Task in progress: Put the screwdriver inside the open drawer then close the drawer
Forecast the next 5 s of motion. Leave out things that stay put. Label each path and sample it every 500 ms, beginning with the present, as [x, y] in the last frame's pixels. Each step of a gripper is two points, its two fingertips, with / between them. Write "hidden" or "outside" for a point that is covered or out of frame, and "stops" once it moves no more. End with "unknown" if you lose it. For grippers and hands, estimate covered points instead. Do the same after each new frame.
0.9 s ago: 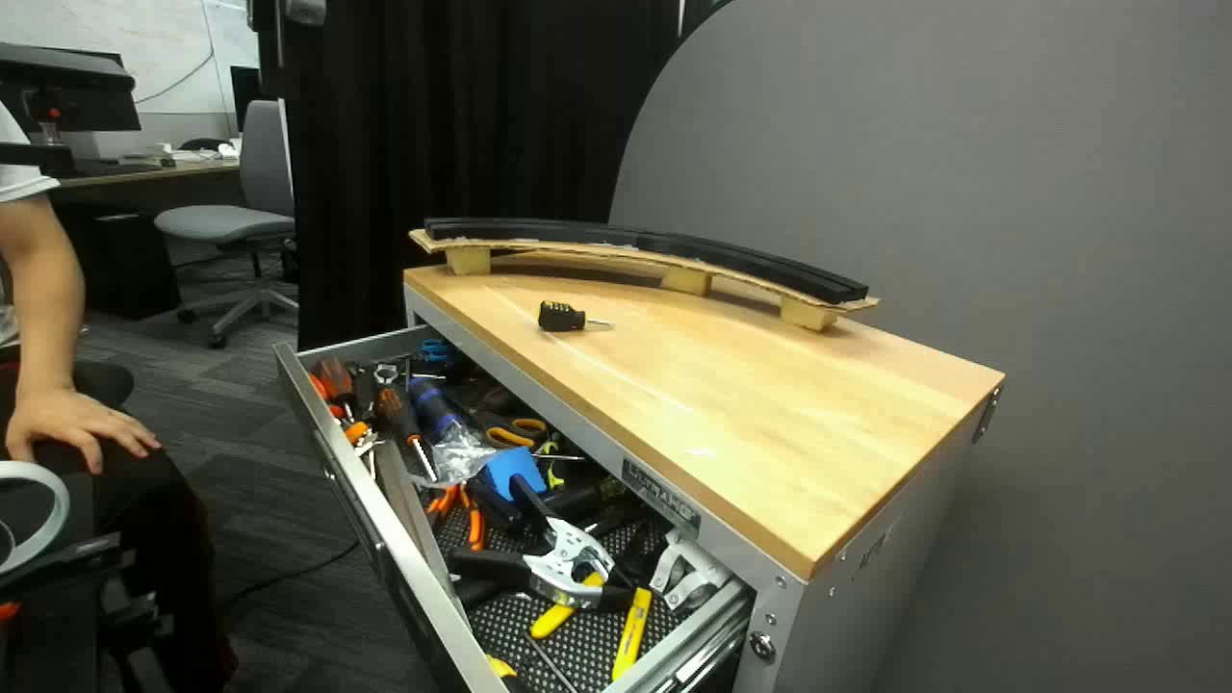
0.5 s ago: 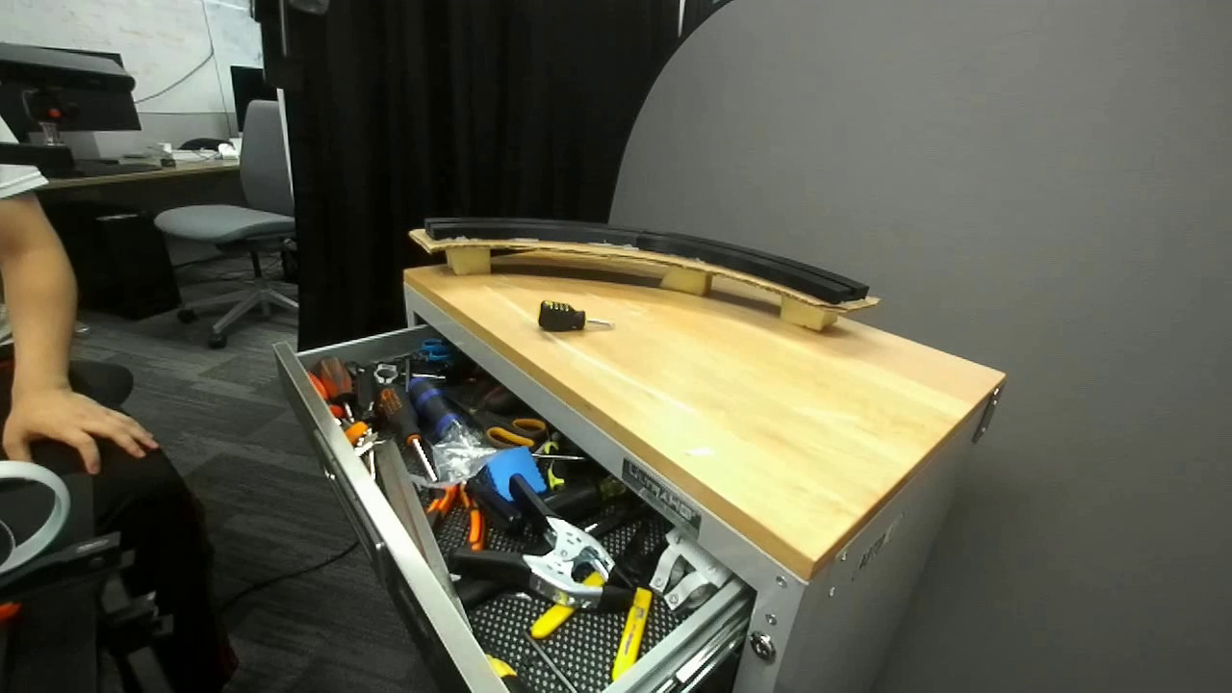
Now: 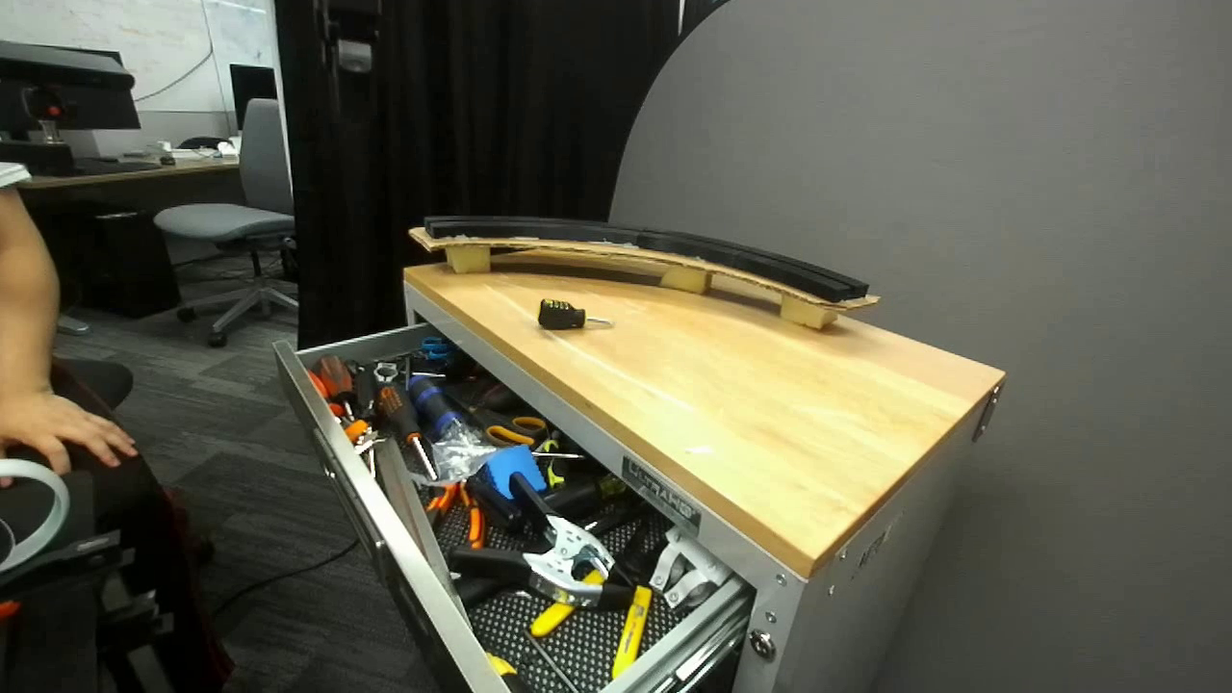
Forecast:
stubby black and yellow screwdriver: [566, 318] [566, 318] [566, 318] [563, 317] [517, 315] [475, 348] [456, 431] [460, 458] [460, 458] hidden hidden
gripper: [360, 114]/[352, 128] [473, 237]/[463, 226] [545, 312]/[534, 291] [575, 332]/[570, 318] [550, 335]/[546, 326] [488, 330]/[479, 326] [492, 343]/[464, 331] [486, 423]/[423, 390] [470, 443]/[412, 405] [403, 621]/[359, 547] [361, 628]/[355, 591]

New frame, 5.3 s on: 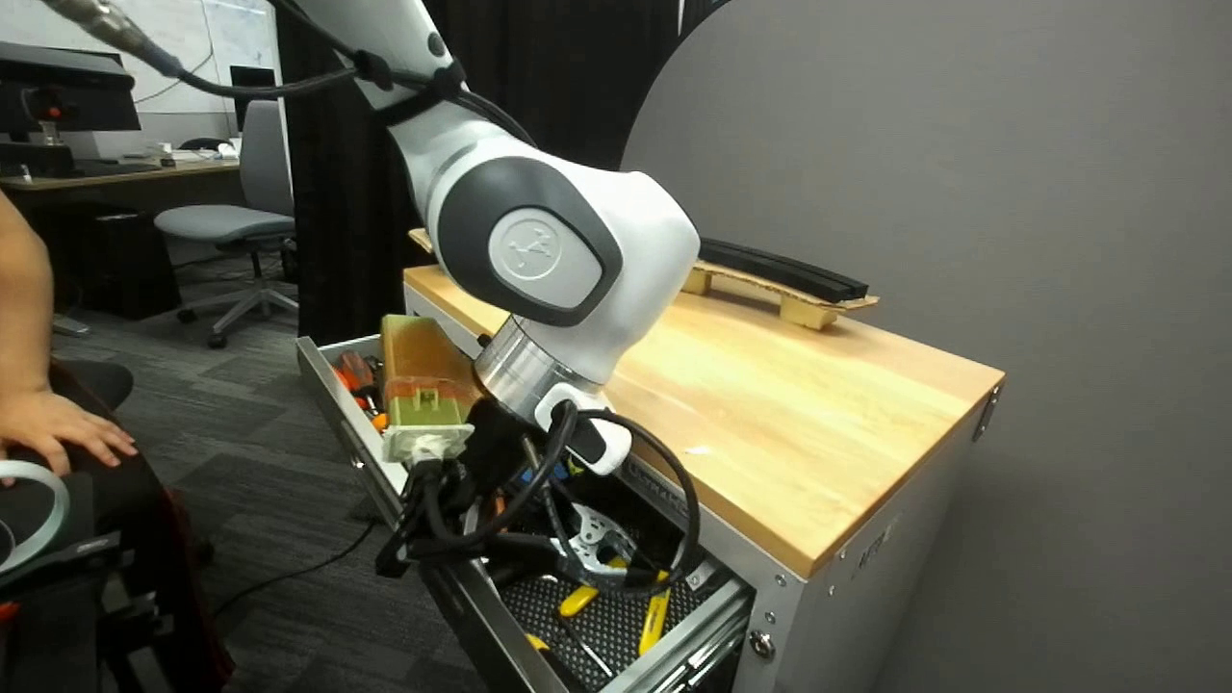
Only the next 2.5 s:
metal tool drawer with black front: [524, 510] [550, 506] [576, 501] [593, 499] stops
gripper: [388, 580]/[387, 572] [477, 530]/[477, 529] [554, 506]/[553, 504] [551, 503]/[550, 501] [527, 460]/[526, 458] [497, 492]/[482, 457]

